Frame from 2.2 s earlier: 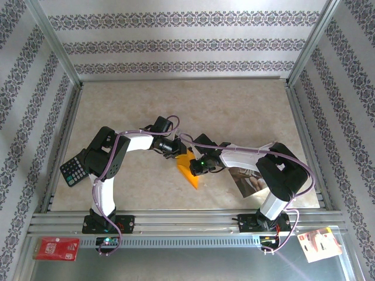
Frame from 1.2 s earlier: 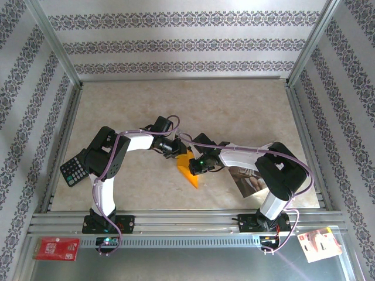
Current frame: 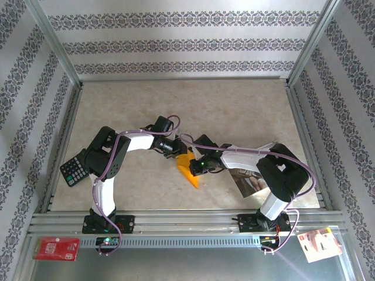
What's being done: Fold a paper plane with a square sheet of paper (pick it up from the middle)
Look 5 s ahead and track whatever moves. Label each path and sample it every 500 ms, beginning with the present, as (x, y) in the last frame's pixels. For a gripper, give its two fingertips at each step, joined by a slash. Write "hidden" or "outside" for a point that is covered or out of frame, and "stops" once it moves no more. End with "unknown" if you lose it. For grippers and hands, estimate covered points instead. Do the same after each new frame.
orange folded paper: (188, 166) (188, 166) (188, 159) (188, 156) stops
robot's left gripper: (186, 155)/(188, 155) (185, 149)/(189, 147) (172, 147)/(173, 146) (190, 170)/(191, 170) (194, 173)/(194, 173) (195, 171)/(195, 171) (196, 170)/(197, 170) (194, 172)/(195, 172) (193, 174)/(193, 173) stops
robot's right gripper: (192, 171)/(192, 171) (192, 171)/(193, 171) (192, 162)/(192, 162) stops

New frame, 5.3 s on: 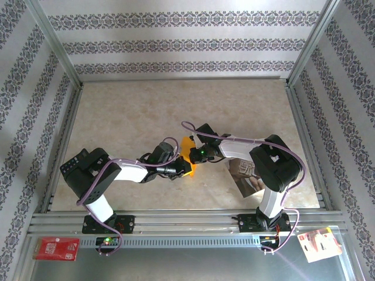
robot's left gripper: (192, 170)/(192, 170) (191, 172)/(191, 172) (190, 168)/(190, 168) (187, 167)/(188, 166) (186, 156)/(187, 155) (185, 158)/(186, 157) (184, 160)/(184, 159) stops
robot's right gripper: (192, 160)/(192, 160) (192, 160)/(192, 160) (192, 160)/(192, 160) (192, 160)/(192, 160) (191, 160)/(191, 160) (191, 160)/(191, 160) (191, 160)/(191, 160) (192, 159)/(196, 158) (186, 169)/(189, 168) (186, 171)/(188, 171) (188, 173)/(189, 173)

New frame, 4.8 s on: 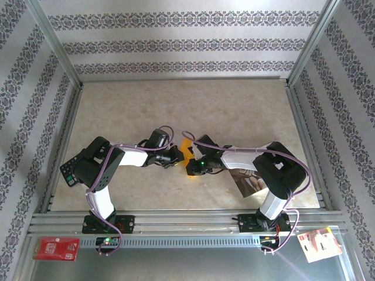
robot's left gripper: (183, 160)/(184, 160) (183, 160)/(185, 159) (188, 160)/(189, 159) (187, 161)/(188, 160) (187, 161)/(187, 160) (187, 161)/(187, 161) (187, 161)/(187, 161) (187, 161)/(187, 161) (185, 162)/(189, 160) (187, 167)/(189, 166) (186, 167)/(187, 166)
robot's right gripper: (188, 173)/(189, 173) (188, 173)/(189, 173) (189, 173)/(190, 173) (190, 172)/(191, 172) (187, 172)/(188, 172) (190, 176)/(190, 176) (194, 180)/(194, 180) (191, 175)/(191, 175) stops

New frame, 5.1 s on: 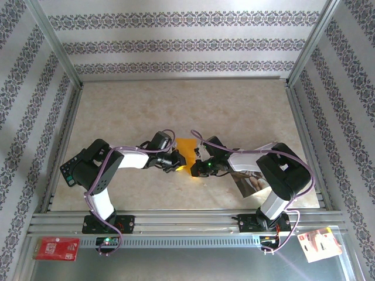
robot's left gripper: (185, 166)/(186, 165) (180, 160)/(182, 159) (172, 152)/(174, 150) (172, 156)/(176, 153) (174, 164)/(181, 159) (179, 162)/(185, 158) (181, 159)/(185, 157) (183, 156)/(183, 156) (180, 158)/(180, 158) (176, 155)/(176, 155) (177, 156)/(177, 156)
robot's right gripper: (192, 175)/(192, 175) (192, 175)/(192, 175) (192, 175)/(192, 175) (195, 173)/(195, 173) (196, 166)/(196, 166) (196, 165)/(197, 165) (196, 165)/(196, 165) (196, 165)/(196, 165) (195, 161)/(199, 161) (187, 164)/(193, 161) (181, 171)/(189, 167)

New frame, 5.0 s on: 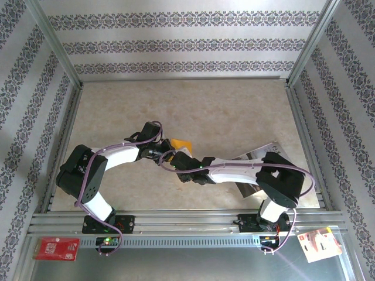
orange folded paper: (182, 155) (182, 156) (182, 156) (182, 158) (182, 160) (180, 162) (182, 165) stops
robot's left gripper: (177, 156)/(177, 156) (177, 157)/(177, 157) (177, 157)/(177, 157) (177, 157)/(177, 157) (166, 149)/(171, 144) (167, 157)/(171, 153) (173, 161)/(177, 158) (173, 162)/(177, 158) (174, 162)/(178, 159) (180, 158)/(183, 156) (182, 157)/(185, 156)
robot's right gripper: (181, 171)/(189, 167) (182, 168)/(189, 165) (184, 168)/(188, 166) (186, 167)/(187, 166) (191, 165)/(191, 165) (188, 167)/(188, 167) (189, 171)/(189, 171) stops

